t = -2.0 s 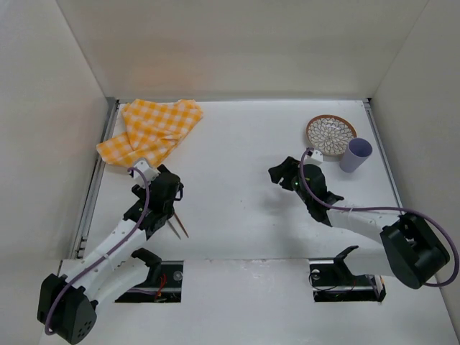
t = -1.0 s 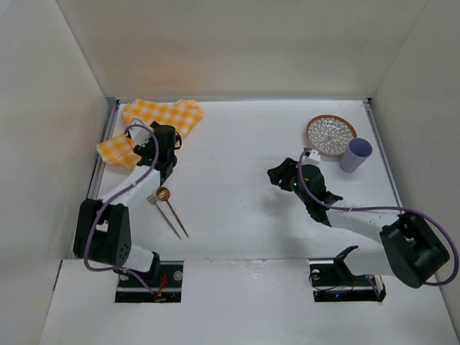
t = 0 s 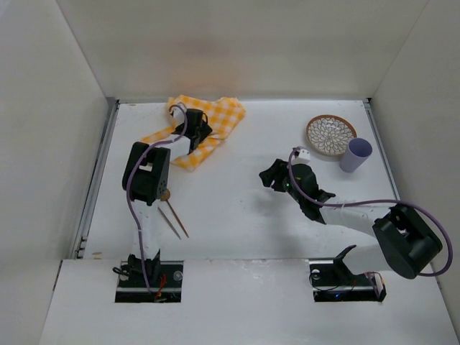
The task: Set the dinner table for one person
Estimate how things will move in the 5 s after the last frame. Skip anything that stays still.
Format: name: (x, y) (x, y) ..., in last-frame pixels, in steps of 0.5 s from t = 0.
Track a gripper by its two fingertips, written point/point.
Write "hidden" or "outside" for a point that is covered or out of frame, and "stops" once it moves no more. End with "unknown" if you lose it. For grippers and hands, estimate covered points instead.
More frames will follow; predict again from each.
yellow checkered cloth: (200, 131) (230, 143) (230, 143) (230, 143) (230, 143) (230, 143) (230, 137) (229, 123) (235, 119) (230, 91) (226, 104)
left gripper: (206, 130)/(210, 133) (221, 141)/(230, 148) (177, 137)/(196, 151) (172, 154)/(183, 164) (178, 143)/(186, 153) (183, 147)/(185, 151) (179, 144)/(181, 148) (166, 129)/(168, 133) (160, 93)/(163, 96) (166, 56)/(169, 60) (172, 119)/(175, 123)
right gripper: (262, 180)/(278, 160) (262, 169)/(279, 148) (253, 157)/(269, 135) (252, 153)/(270, 133) (249, 157)/(261, 145) (252, 154)/(255, 151) (260, 142)/(263, 139) (277, 124)/(279, 120) (291, 98)/(293, 94) (287, 52)/(289, 48) (285, 121)/(288, 118)

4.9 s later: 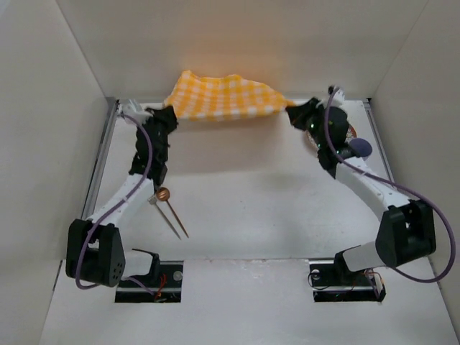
yellow checkered cloth: (226, 97) (228, 141) (234, 147) (237, 150) stops
purple cup: (356, 155) (356, 155) (356, 155) (356, 155) (356, 155) (356, 155) (356, 155) (356, 155) (356, 155) (355, 152) (347, 139)
left gripper: (170, 106)/(173, 110) (180, 181)/(183, 185) (180, 188)/(183, 192) (178, 179)/(190, 190) (179, 172)/(198, 190) (189, 167)/(207, 185) (202, 167)/(219, 184) (202, 169)/(219, 186) (198, 169)/(216, 186) stops
right gripper: (285, 110)/(288, 107) (282, 175)/(285, 172) (287, 186)/(290, 183) (290, 182)/(299, 171) (285, 179)/(299, 161) (287, 166)/(306, 146) (313, 150)/(327, 137) (339, 148)/(349, 138) (353, 150)/(362, 142) (357, 151)/(364, 146) (353, 138)/(358, 135)

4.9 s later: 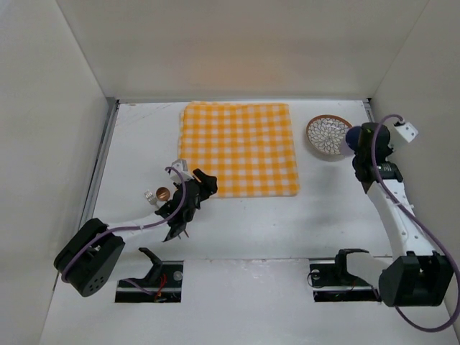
purple cup: (354, 142) (293, 117) (276, 109) (275, 112) (275, 113) (275, 113) (275, 113) (275, 113) (275, 113) hidden hidden
floral patterned plate: (331, 135) (331, 135) (331, 135) (331, 135) (331, 135) (331, 135) (331, 135) (331, 134) (335, 120) (265, 118) (248, 136)
left gripper: (198, 169)/(216, 186) (198, 169)/(216, 186) (200, 170)/(218, 188) (201, 170)/(218, 188) (201, 171)/(219, 189) (207, 174)/(223, 189) (209, 175)/(226, 188) (204, 174)/(221, 185) (190, 171)/(204, 184) (181, 170)/(194, 184) (181, 171)/(194, 184)
right gripper: (359, 141)/(364, 138) (300, 113)/(305, 112) (283, 104)/(287, 102) (280, 107)/(285, 105) (281, 97)/(292, 84) (318, 124)/(331, 111) (342, 148)/(352, 142) (340, 149)/(346, 147) (346, 140)/(350, 137) (286, 131)/(289, 128) (267, 144)/(270, 141)

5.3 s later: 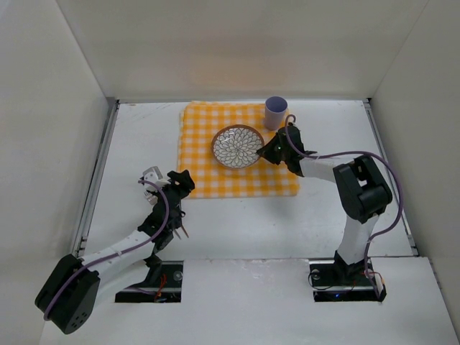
copper spoon: (172, 211) (172, 211) (172, 211) (172, 211) (172, 211) (172, 211) (171, 200) (191, 182) (249, 162) (273, 157) (273, 160)
left gripper: (181, 171)/(194, 185) (182, 172)/(195, 185) (181, 172)/(194, 186) (174, 176)/(188, 189) (168, 194)/(181, 201) (171, 210)/(179, 210) (171, 203)/(175, 202) (190, 184)/(195, 184) (247, 164)/(251, 164) (271, 159)/(275, 159) (270, 163)/(276, 163)
right gripper: (257, 153)/(259, 150) (255, 152)/(258, 149) (255, 154)/(267, 145) (260, 157)/(282, 140) (267, 170)/(288, 152) (266, 170)/(287, 153) (269, 171)/(290, 154) (277, 170)/(299, 155) (291, 169)/(314, 155) (298, 168)/(321, 155) (297, 168)/(320, 155)

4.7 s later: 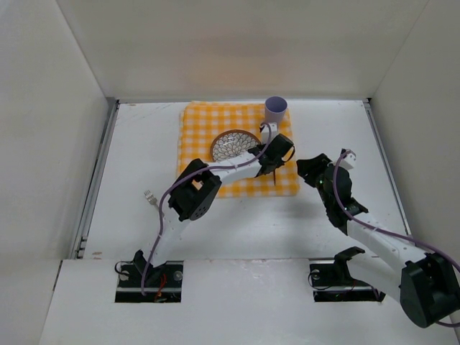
silver fork: (163, 213) (163, 213) (163, 213) (163, 213) (163, 213) (167, 210) (189, 179) (201, 161) stops
left gripper: (271, 161)/(275, 161) (261, 165)/(269, 165) (198, 178)/(211, 183) (164, 199)/(178, 201) (159, 214)/(171, 212) (166, 213)/(170, 212) (186, 180)/(191, 180) (199, 162)/(203, 162) (199, 160)/(204, 160) (199, 162)/(204, 162) (188, 161)/(203, 165)
right gripper: (298, 168)/(321, 155) (297, 169)/(320, 155) (295, 171)/(317, 158) (290, 172)/(312, 159) (286, 172)/(308, 158) stops

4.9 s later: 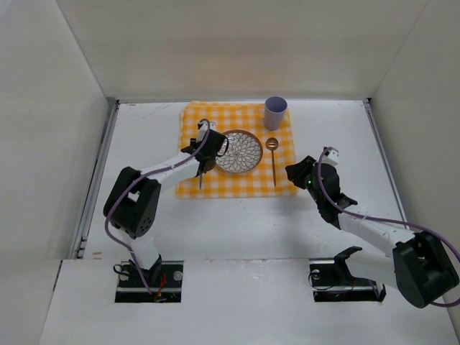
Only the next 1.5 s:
left gripper: (195, 159)/(209, 162) (165, 166)/(183, 175) (140, 172)/(163, 187) (141, 170)/(164, 185)

